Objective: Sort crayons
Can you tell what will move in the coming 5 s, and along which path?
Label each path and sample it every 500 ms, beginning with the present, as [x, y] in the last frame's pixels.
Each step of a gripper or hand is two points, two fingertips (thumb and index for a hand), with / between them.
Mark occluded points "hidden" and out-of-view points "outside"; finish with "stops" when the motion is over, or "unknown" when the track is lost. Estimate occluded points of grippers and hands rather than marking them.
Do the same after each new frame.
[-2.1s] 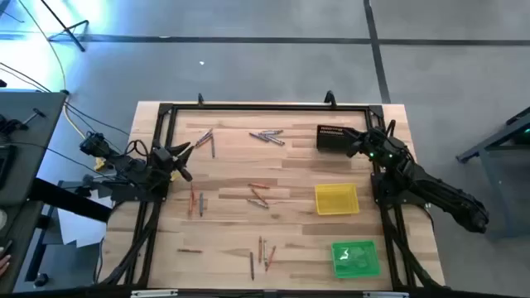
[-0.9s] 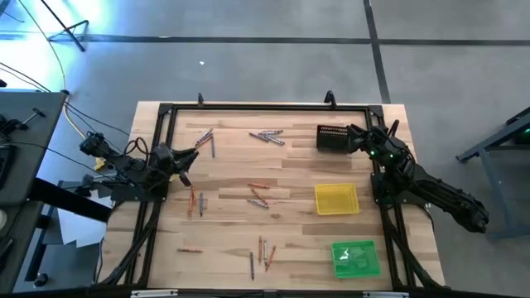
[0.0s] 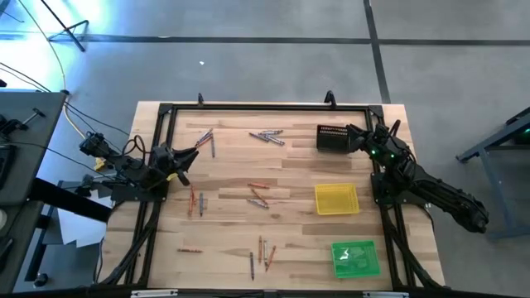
robot's left gripper: [196, 148]/[198, 151] [195, 146]/[197, 148] [196, 144]/[198, 147] [195, 138]/[197, 142] [194, 136]/[196, 139] [186, 129]/[188, 132] [179, 122]/[181, 125] stops
robot's right gripper: [346, 126]/[349, 125] [345, 127]/[348, 126] [337, 138]/[338, 135] [340, 140]/[339, 136] [330, 130]/[331, 126] [302, 123]/[305, 119] [288, 129]/[291, 125] [281, 131]/[284, 126] [283, 128]/[286, 123] [275, 127]/[277, 123] [269, 137]/[272, 132]

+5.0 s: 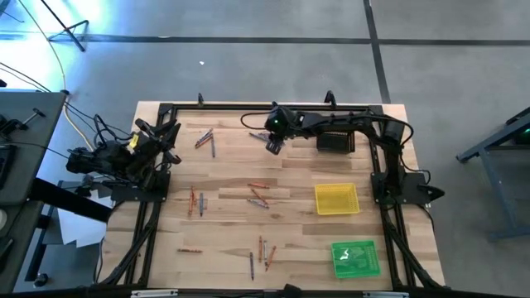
dark purple crayon: [258, 137] [258, 137] [258, 137] [258, 137] [258, 137] [257, 138] [248, 145] [233, 153] [219, 158] stops
pale blue-gray crayon: hidden [275, 140] [275, 140] [275, 140] [275, 140] [273, 142] [262, 151] [242, 163] [229, 165] [224, 165] [225, 165]
pale blue-gray crayon: [272, 140] [272, 140] [272, 140] [272, 140] [272, 140] [271, 141] [260, 150] [239, 161] [226, 162] stops
robot's right gripper: [269, 137]/[272, 132] [279, 140]/[282, 135] [283, 137]/[285, 133] [280, 141]/[282, 136] [278, 147]/[280, 142] [277, 149]/[279, 145] [277, 151]/[277, 151] [276, 146]/[276, 146] [274, 152]/[274, 152] [275, 153]/[275, 152] [273, 159]/[273, 158]

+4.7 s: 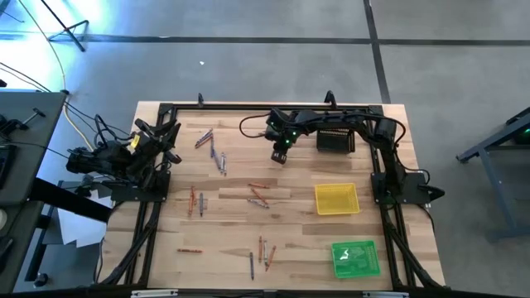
hand on the right: outside outside outside [296, 296]/[299, 285] [298, 295]/[300, 282] [299, 294]/[302, 282] [299, 295]/[302, 283] [298, 294]/[301, 281] [297, 292]/[300, 279] [296, 291]/[298, 276] [295, 289]/[296, 274]
robot's right gripper: [274, 153]/[275, 152] [273, 162]/[273, 159] [273, 139]/[273, 133] [276, 136]/[276, 130] [279, 130]/[279, 124] [282, 132]/[282, 126] [282, 133]/[282, 128] [281, 133]/[280, 128] [281, 131]/[281, 125] [280, 130]/[280, 124] [279, 127]/[278, 122]

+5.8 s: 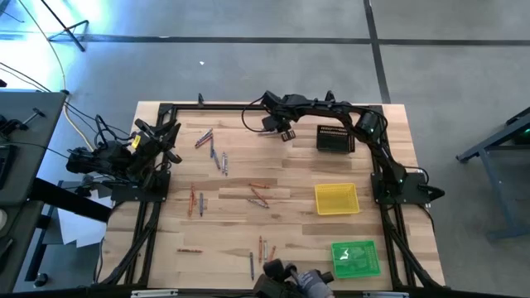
light purple crayon: [272, 132] [272, 132] [272, 131] [270, 123] [279, 115] [287, 111] [326, 132] [327, 136] stops
hand on the right: [293, 286]/[292, 270] [292, 284]/[291, 270] [294, 285]/[294, 271] [296, 287]/[296, 273] [312, 293]/[316, 281] [328, 296]/[335, 287] outside outside outside outside outside
robot's left gripper: [177, 120]/[180, 123] [177, 120]/[180, 123] [177, 120]/[180, 123] [177, 120]/[180, 123] [179, 122]/[182, 125] [185, 128]/[187, 130] [189, 134]/[191, 137] [184, 127]/[186, 130] [181, 125]/[184, 128] stops
robot's right gripper: [278, 128]/[276, 123] [277, 129]/[275, 125] [277, 130]/[277, 129] [275, 123]/[275, 123] [294, 122]/[294, 122] [306, 113]/[306, 113] [325, 128]/[325, 128] [329, 142]/[330, 141] stops

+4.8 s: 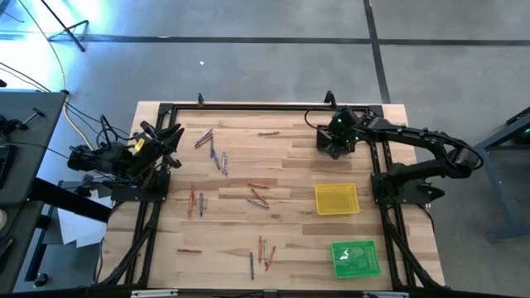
robot's right gripper: [331, 141]/[332, 140] [333, 138]/[334, 137] [334, 137]/[337, 133] [313, 118]/[317, 113] [282, 128]/[284, 122] [277, 131]/[277, 125] [273, 135]/[272, 130] [272, 134]/[271, 129] [272, 136]/[270, 131] [275, 136]/[273, 131] [277, 135]/[276, 133]

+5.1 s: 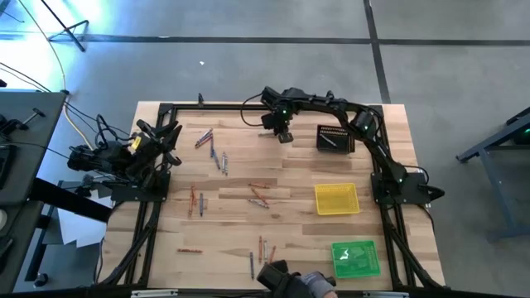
gray-purple crayon: [268, 134] [269, 134] hidden [299, 127] [311, 130] [325, 134] [326, 139] [327, 143] stops
robot's left gripper: [178, 122]/[181, 125] [178, 122]/[181, 125] [178, 122]/[182, 125] [182, 125]/[185, 128] [188, 132]/[190, 135] stops
robot's right gripper: [277, 135]/[277, 133] [278, 133]/[278, 133] [291, 132]/[291, 132] [309, 131]/[309, 131] [321, 131]/[321, 131] [330, 137]/[330, 137] [334, 141]/[334, 141] [334, 142]/[337, 138] [316, 146]/[319, 142] [281, 172]/[281, 167] [266, 179]/[266, 174]

